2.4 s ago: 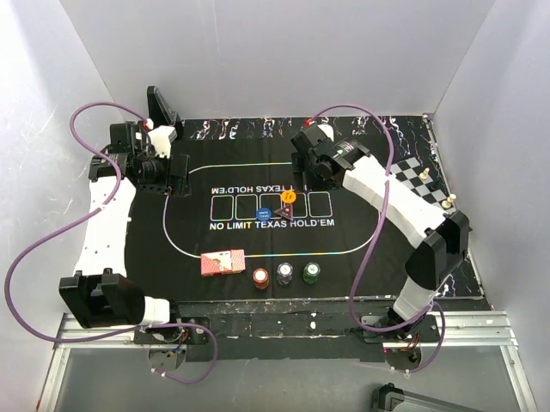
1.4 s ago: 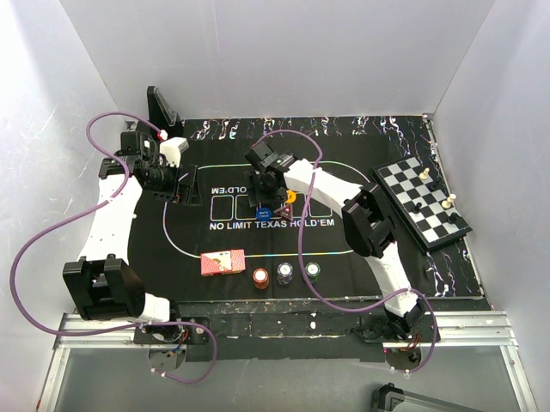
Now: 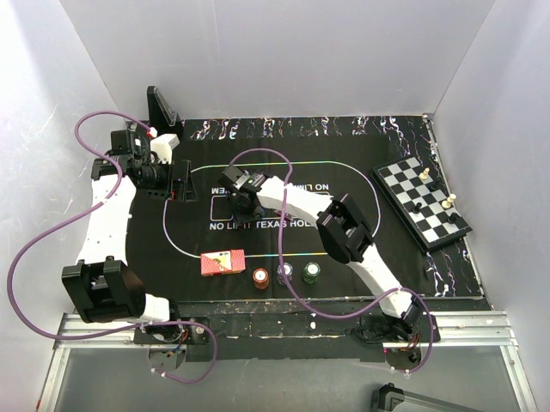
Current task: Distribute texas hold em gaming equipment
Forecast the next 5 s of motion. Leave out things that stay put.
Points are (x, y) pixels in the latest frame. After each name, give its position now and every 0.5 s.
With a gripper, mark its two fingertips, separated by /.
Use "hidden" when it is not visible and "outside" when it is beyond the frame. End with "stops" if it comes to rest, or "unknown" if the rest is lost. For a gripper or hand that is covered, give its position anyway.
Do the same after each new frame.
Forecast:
blue small blind button: (257, 214) (256, 214) (256, 214) (256, 214) (256, 214) (250, 215) (228, 223) (196, 222) (190, 222) stops
robot's left gripper: (174, 197)/(198, 199) (180, 194)/(203, 199) (237, 191)/(253, 204) (260, 201)/(271, 219) (262, 206)/(268, 218) (260, 211)/(263, 217) (236, 219)/(240, 225) (202, 217)/(206, 224) (197, 179)/(215, 195) (200, 179)/(219, 193) (200, 179)/(220, 192)
robot's right gripper: (241, 227)/(251, 224) (256, 221)/(276, 217) (312, 198)/(332, 202) (318, 191)/(336, 196) (318, 192)/(333, 196) (318, 192)/(332, 196) (318, 193)/(331, 196) (308, 198)/(321, 201) (281, 196)/(301, 198) (280, 205)/(301, 205) (284, 205)/(296, 205)

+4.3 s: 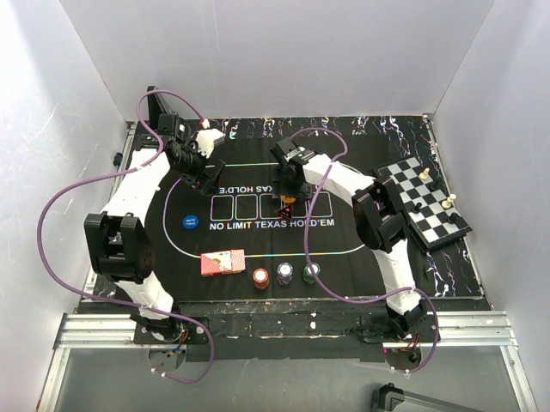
yellow big blind button: (288, 197) (288, 197) (287, 189) (282, 171) hidden hidden hidden (282, 171) stops
red and black triangular marker: (285, 212) (286, 212) (286, 212) (286, 212) (286, 212) (287, 213) (298, 219) (321, 231) (333, 238) (333, 238) hidden
robot's left gripper: (200, 180)/(219, 194) (200, 179)/(220, 192) (200, 180)/(220, 193) (199, 180)/(219, 193) (194, 183)/(216, 193) (191, 184)/(213, 195) (187, 183)/(210, 194) (187, 183)/(209, 195) (186, 189)/(209, 201) (181, 190)/(206, 198) (175, 197)/(202, 203)
robot's right gripper: (279, 201)/(301, 201) (283, 205)/(297, 205) (288, 198)/(294, 198) (281, 176)/(287, 177) (277, 197)/(297, 195) (268, 210)/(286, 202) (288, 217)/(300, 212) (320, 222)/(327, 220) (334, 227)/(349, 225) (258, 235)/(282, 220) (249, 274)/(268, 253)

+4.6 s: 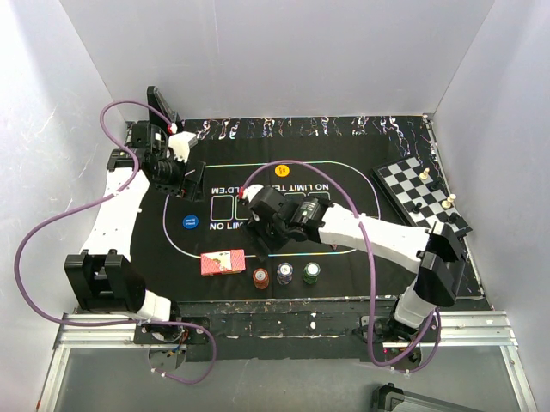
small stack of red poker chips: (260, 276) (260, 276) (260, 276) (260, 276) (260, 276) (260, 276) (259, 273) (256, 269) (228, 247) (203, 227) (205, 227)
robot's left gripper: (180, 192)/(205, 200) (174, 198)/(201, 204) (172, 198)/(200, 204) (172, 198)/(199, 204) (172, 199)/(199, 205) (172, 200)/(199, 207) (172, 202)/(199, 209) (172, 202)/(199, 209) (160, 194)/(187, 196) (159, 191)/(185, 192) (159, 194)/(184, 192)
robot's right gripper: (257, 253)/(278, 236) (248, 278)/(267, 256) (251, 283)/(268, 263) (255, 284)/(267, 270) (256, 281)/(265, 270) (255, 283)/(265, 270) (255, 280)/(264, 269) (251, 273)/(260, 261) (211, 235)/(221, 225) (208, 226)/(218, 218) (200, 228)/(210, 221)

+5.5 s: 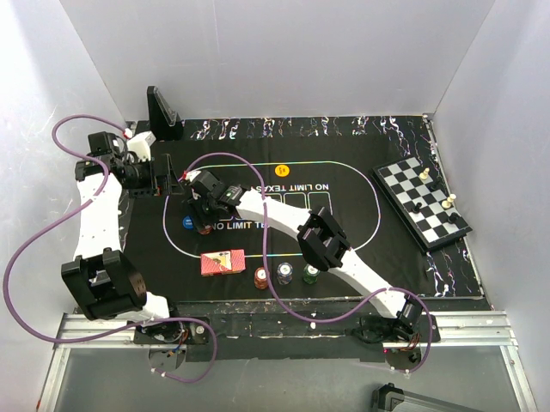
small stack of red poker chips: (261, 277) (261, 277) (261, 277) (261, 277) (261, 277) hidden hidden hidden (290, 185) stops
robot's left gripper: (161, 196)/(184, 193) (156, 197)/(180, 193) (152, 197)/(178, 196) (151, 199)/(177, 198) stops
robot's right gripper: (195, 229)/(210, 220) (207, 222)/(227, 208) (246, 259)/(264, 239) (249, 279)/(266, 257) (257, 281)/(267, 268) (257, 280)/(265, 270) (253, 247)/(263, 237) (278, 187)/(290, 184) (285, 188)/(297, 185) (281, 185)/(299, 181) (269, 192)/(292, 184)

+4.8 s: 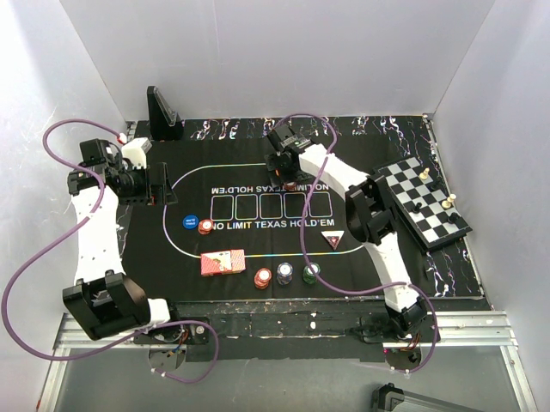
small stack of red poker chips: (262, 279) (262, 279) (262, 279) (262, 279) (262, 279) (262, 277) (282, 253) (309, 225) (317, 232) (313, 230) (310, 228)
robot's right gripper: (278, 187)/(300, 182) (248, 255)/(267, 236) (251, 284)/(266, 263) (253, 291)/(269, 270) (257, 287)/(267, 274) (258, 284)/(266, 274) (255, 251)/(264, 242) (305, 227)/(317, 224) (313, 233)/(326, 232) (314, 236)/(327, 235) (304, 228)/(317, 227)

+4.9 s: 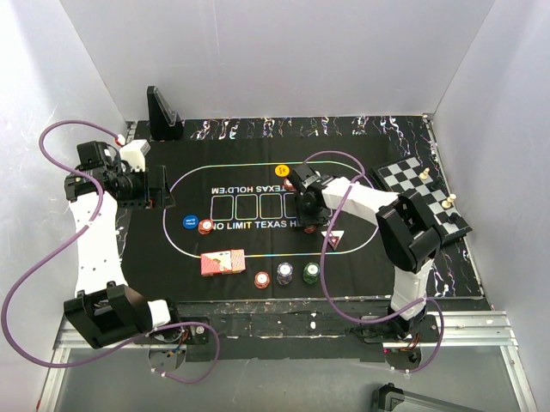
red and black triangular marker: (333, 238) (337, 243) (341, 249) (345, 255) (345, 255) (345, 255) (345, 255) (345, 255) (345, 255) (345, 255) hidden
small stack of red poker chips: (309, 227) (314, 232) (319, 237) (324, 241) (324, 241) hidden hidden hidden hidden hidden hidden
small stack of blue and white poker chips: (284, 271) (284, 271) (284, 271) (284, 271) (284, 271) (284, 271) (284, 271) (284, 271) (284, 271) (284, 271) (251, 247)
robot's right gripper: (304, 228)/(316, 226) (311, 231)/(324, 230) (324, 245)/(337, 245) (319, 241)/(332, 240) (317, 241)/(333, 240) (309, 225)/(329, 223) (269, 259)/(292, 244) (273, 275)/(295, 259) (278, 275)/(291, 266) (280, 273)/(291, 265) (242, 236)/(254, 228)

